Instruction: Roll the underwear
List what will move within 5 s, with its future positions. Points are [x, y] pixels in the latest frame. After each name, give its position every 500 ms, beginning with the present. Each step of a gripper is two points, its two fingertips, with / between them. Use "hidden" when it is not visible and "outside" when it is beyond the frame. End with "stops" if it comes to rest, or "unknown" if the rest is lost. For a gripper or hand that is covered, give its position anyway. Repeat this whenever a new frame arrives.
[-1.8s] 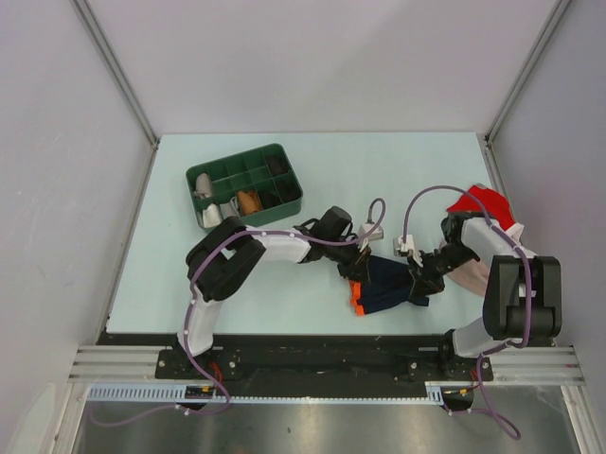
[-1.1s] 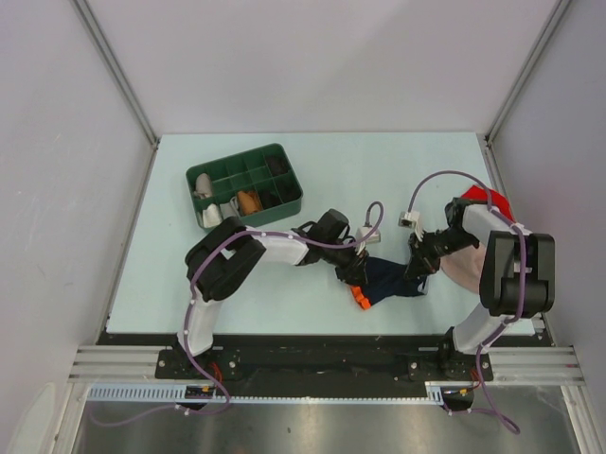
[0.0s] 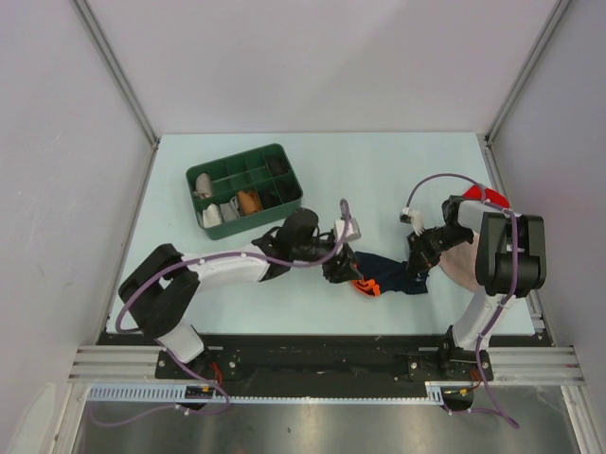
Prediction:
robot's left gripper: [360, 263]/[363, 277] [363, 276]/[365, 310] [373, 271]/[376, 303] [373, 286]/[374, 291] [357, 266]/[357, 266] [363, 261]/[364, 262] [366, 251]/[367, 252] stops
robot's right gripper: [406, 274]/[406, 273] [406, 274]/[406, 273] [406, 274]/[407, 273] [406, 274]/[407, 273] [406, 273]/[406, 273] [406, 274]/[406, 273] [406, 274]/[407, 274] [413, 262]/[417, 257] [424, 262]/[429, 247] [426, 314]/[415, 285] [424, 305]/[413, 277]

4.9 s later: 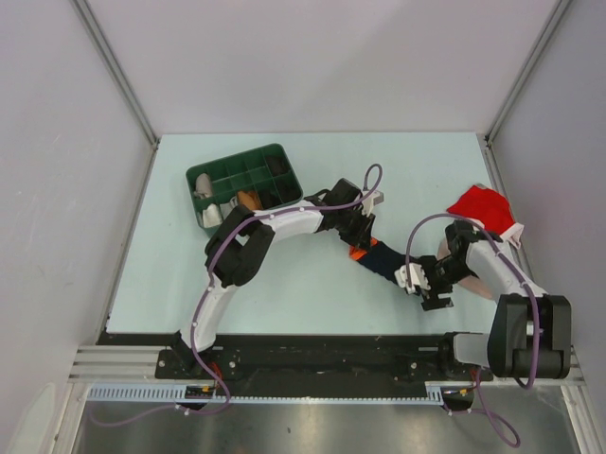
navy underwear with orange waistband: [390, 266] [389, 265] [387, 260] [368, 261] [362, 265] [361, 267] [360, 270] stops
robot's left gripper: [366, 248]/[369, 250] [366, 248]/[370, 250] [353, 233]/[369, 242] [304, 200]/[329, 211] [303, 251]/[319, 264] [346, 256]/[355, 261] [352, 265]/[358, 267] [352, 265]/[359, 267] [352, 265]/[359, 267] [351, 263]/[359, 265] [321, 239]/[335, 245]
robot's right gripper: [424, 307]/[413, 278] [423, 297]/[414, 277] [415, 284]/[412, 279] [381, 298]/[378, 293] [359, 301]/[358, 297] [358, 303]/[357, 300] [360, 305]/[357, 292] [375, 317]/[362, 290] [373, 314]/[363, 290] [367, 301]/[364, 292] [369, 299]/[369, 297]

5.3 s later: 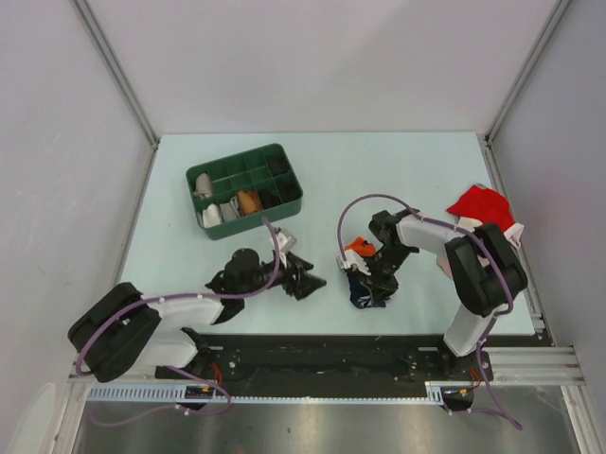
navy underwear with orange waistband: [365, 274] [368, 277] [371, 278] [373, 279] [372, 277] [369, 274] [368, 271] [368, 269] [371, 275] [377, 285] [382, 286]
robot's left gripper: [314, 267]/[326, 281] [349, 287]/[356, 310] [364, 294]/[368, 314] [371, 303]/[371, 303] [367, 292]/[367, 292] [368, 290]/[368, 290] [366, 287]/[369, 288] [340, 260]/[347, 264] [350, 289]/[355, 313] [370, 286]/[370, 309] [370, 299]/[370, 299]
robot's right gripper: [373, 305]/[372, 303] [374, 308]/[374, 306] [375, 308]/[375, 307] [378, 302]/[377, 297] [394, 279]/[392, 265] [383, 312]/[370, 289] [380, 300]/[373, 286] [380, 291]/[377, 284] [381, 298]/[379, 294] [385, 305]/[383, 302] [388, 299]/[385, 291]

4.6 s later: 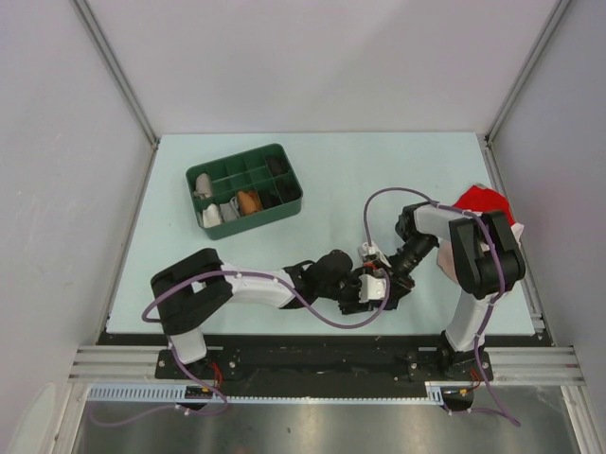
robot's left gripper: [371, 289]/[371, 308] [370, 299]/[370, 299] [370, 292]/[370, 292] [370, 290]/[370, 290] [367, 286]/[369, 288] [341, 272]/[349, 287] [369, 285]/[372, 307] [373, 299]/[373, 301] stops
robot's right gripper: [385, 305]/[383, 302] [391, 293]/[388, 284] [399, 293]/[393, 269] [388, 305]/[378, 281] [382, 294]/[378, 285] [384, 296]/[381, 290] [387, 305]/[384, 300] [389, 303]/[386, 297] [395, 282]/[394, 265] [387, 278]/[387, 273] [393, 277]/[394, 271]

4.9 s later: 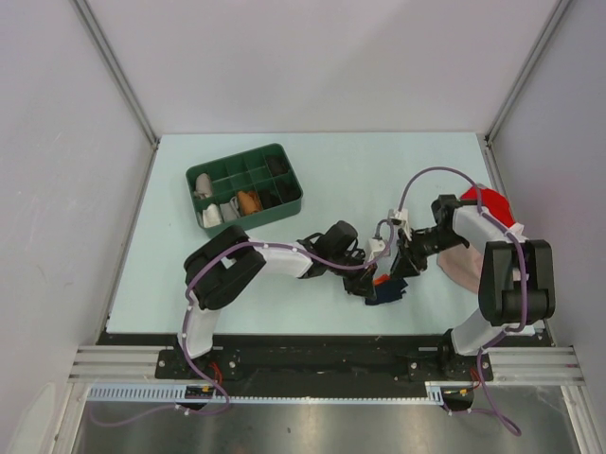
navy underwear with orange waistband: [385, 289] [385, 289] [384, 289] [384, 289] [384, 289] [384, 290] [383, 291] [384, 284] [384, 272] [383, 267] [383, 265]
robot's left gripper: [375, 296]/[376, 297] [376, 296]/[376, 297] [374, 292]/[377, 298] [374, 292]/[377, 298] [374, 292]/[377, 298] [374, 292]/[377, 298] [372, 288]/[378, 299] [350, 252]/[366, 272] [271, 207]/[297, 216] [186, 224]/[210, 210] [194, 221]/[204, 216]
robot's right gripper: [390, 277]/[390, 271] [394, 290]/[393, 284] [390, 298]/[390, 294] [393, 288]/[394, 266] [390, 287]/[396, 274] [386, 291]/[390, 284] [388, 290]/[389, 288] [389, 285]/[389, 284] [390, 271]/[390, 269] [390, 266]/[390, 264] [389, 265]/[390, 263]

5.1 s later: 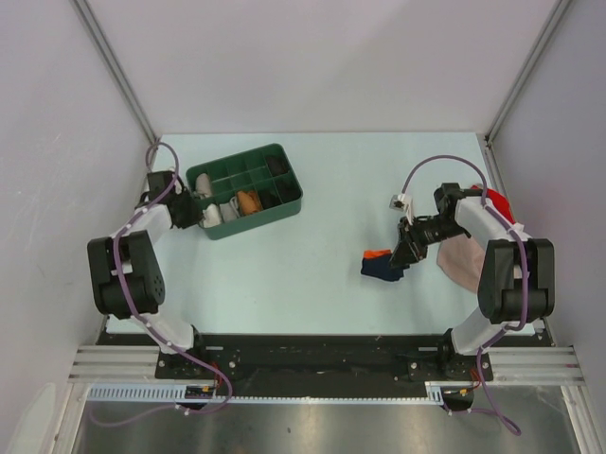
navy underwear with orange waistband: [383, 265] [351, 247] [313, 230] [268, 213] [247, 209] [242, 214] [243, 216] [244, 217] stops
green divided organizer tray: [244, 190] [263, 211] [275, 225] stops
robot's left gripper: [200, 221]/[203, 219] [216, 237]/[216, 237] [240, 261]/[240, 261] [237, 274]/[250, 261] [211, 266]/[228, 247] [194, 266]/[213, 247] [207, 240]/[220, 230] [232, 232]/[236, 230] [235, 216]/[238, 215] [238, 215]/[240, 214] [241, 219]/[242, 219]
robot's right gripper: [389, 264]/[389, 262] [370, 249]/[372, 246] [312, 230]/[315, 227] [276, 216]/[280, 213] [252, 213]/[256, 211] [249, 216]/[253, 214] [251, 220]/[256, 219] [252, 222]/[256, 220] [252, 222]/[257, 221] [253, 224]/[257, 222] [253, 227]/[261, 224]

